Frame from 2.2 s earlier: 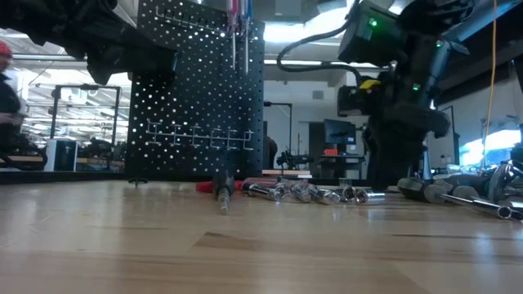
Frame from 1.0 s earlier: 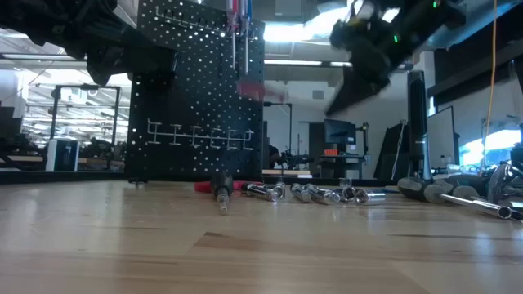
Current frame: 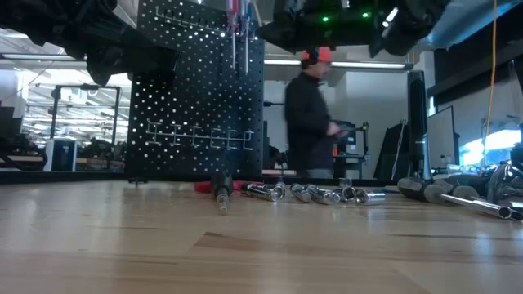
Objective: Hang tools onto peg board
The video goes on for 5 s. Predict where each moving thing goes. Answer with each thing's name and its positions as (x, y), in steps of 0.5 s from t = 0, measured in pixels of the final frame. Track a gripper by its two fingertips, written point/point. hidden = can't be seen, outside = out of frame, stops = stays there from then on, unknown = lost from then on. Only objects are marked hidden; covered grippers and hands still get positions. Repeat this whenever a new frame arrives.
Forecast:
red-handled screwdriver: (254, 5) hidden hidden hidden hidden hidden hidden (219, 11) (217, 19) stops
robot's right gripper: (255, 34)/(256, 35) (230, 29)/(231, 30) (217, 29)/(218, 30) (220, 43)/(221, 44) (221, 45)/(222, 46) (209, 25)/(211, 27) (214, 35)/(216, 36) (217, 47)/(219, 48) (216, 58)/(217, 59) (213, 60)/(222, 65) (219, 47)/(232, 49)

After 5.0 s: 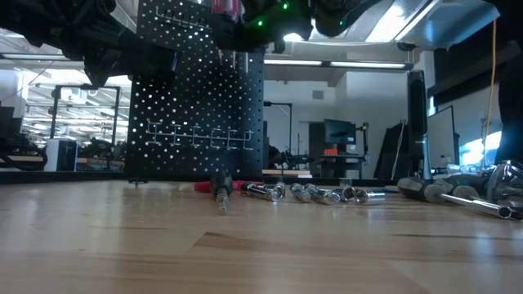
slim grey-handled nut driver: (474, 198) (474, 198) (474, 198) (474, 198) (474, 198) (474, 198) (474, 198) (474, 198) (474, 198) (474, 198) (458, 197)
large grey-handled nut driver: (448, 197) (448, 197) (448, 197) (448, 197) (448, 197) (448, 197) (448, 197) (448, 197) (448, 197) (448, 197) (435, 197)
chrome ratchet: (507, 183) (507, 183) (507, 183) (507, 183) (507, 183) (507, 183) (507, 183) (507, 183) (507, 183) (507, 183) (518, 186)
robot's left gripper: (154, 69)/(151, 52) (155, 69)/(152, 52) (154, 72)/(151, 55) (154, 72)/(151, 56) (154, 73)/(151, 56) (154, 73)/(151, 56) (140, 82)/(134, 63) (125, 109)/(117, 90) (124, 113)/(116, 95) stops
robot's right gripper: (219, 47)/(232, 49) (218, 50)/(229, 51) (221, 64)/(224, 64) (218, 73)/(221, 73) (258, 61)/(261, 60) (262, 107)/(269, 112) (260, 159)/(273, 164) (389, 158)/(390, 155) (456, 114)/(453, 107) (461, 167)/(478, 176) (440, 194)/(459, 201)

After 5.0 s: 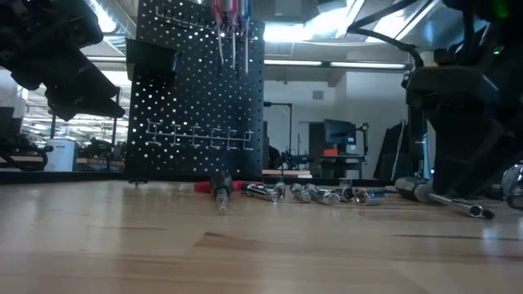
slim grey-handled nut driver: (458, 197) (467, 196) (470, 196) (472, 195) (454, 176) (430, 152) (355, 86) (264, 17) hidden hidden (199, 2)
large grey-handled nut driver: (435, 197) (436, 197) (438, 197) (440, 197) (432, 197) (421, 196) (417, 196) stops
robot's right gripper: (440, 194)/(459, 201) (459, 183)/(476, 186) (471, 183)/(490, 186) (472, 203)/(489, 204) (481, 216)/(484, 216) (464, 180)/(466, 180) (377, 96)/(378, 96) (257, 22)/(259, 23) outside outside (201, 21)/(202, 22)

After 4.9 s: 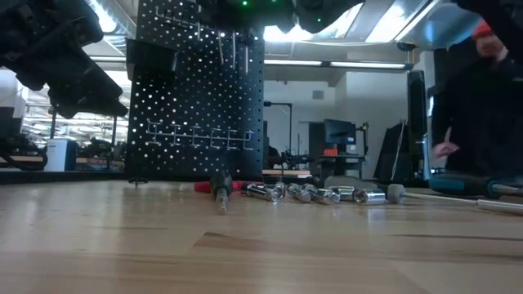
slim grey-handled nut driver: (198, 2) (202, 3) (201, 3) (201, 5) (202, 7) (204, 13) stops
robot's right gripper: (198, 18)/(199, 19) (204, 24)/(205, 25) (202, 23)/(204, 24) (202, 26)/(204, 27) (204, 30)/(205, 31) (205, 38)/(207, 39) (202, 39)/(204, 41) (197, 37)/(205, 42) (203, 24)/(214, 28) outside (237, 45)/(255, 58)

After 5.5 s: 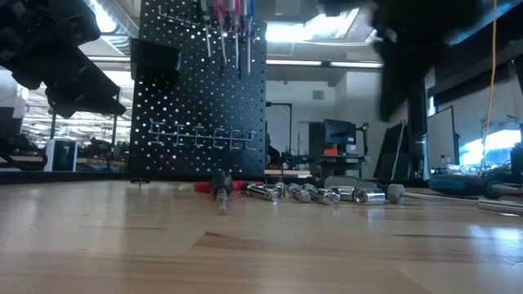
large grey-handled nut driver: (417, 196) (417, 196) (416, 196) (414, 196) (403, 176) (348, 105) (397, 124) (508, 205) (498, 204) (470, 199) (458, 197)
large chrome socket: (370, 197) (370, 197) (371, 197) (371, 197) (381, 198) (401, 200) (422, 203) (437, 206) hidden hidden (452, 196)
chrome socket: (361, 195) (361, 195) (361, 195) (361, 195) (366, 196) (379, 198) (400, 202) (426, 206) hidden hidden (378, 193)
robot's right gripper: (385, 121)/(384, 114) (467, 168)/(465, 167) (451, 202)/(456, 204) (448, 207)/(450, 208) (444, 200)/(445, 200) (375, 108)/(376, 108) (387, 85)/(386, 87) outside outside outside outside

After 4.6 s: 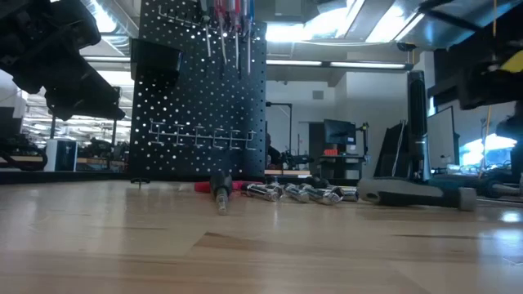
large grey-handled nut driver: (464, 198) (456, 197) (412, 138) (392, 112) (393, 117) (409, 160) (366, 158) (367, 152) (356, 149) (349, 140) (366, 127)
large chrome socket: hidden (452, 196) (453, 195) (453, 195) (452, 195) (449, 197) (428, 197) (419, 196) (409, 196) (399, 199) (395, 203)
robot's right gripper: outside outside (468, 168)/(468, 168) (440, 118)/(440, 119) (425, 131)/(425, 131) (439, 174)/(440, 173) (394, 175)/(394, 174) (382, 167)/(383, 166) (396, 178)/(396, 177) (364, 170)/(365, 170) (441, 177)/(438, 176)

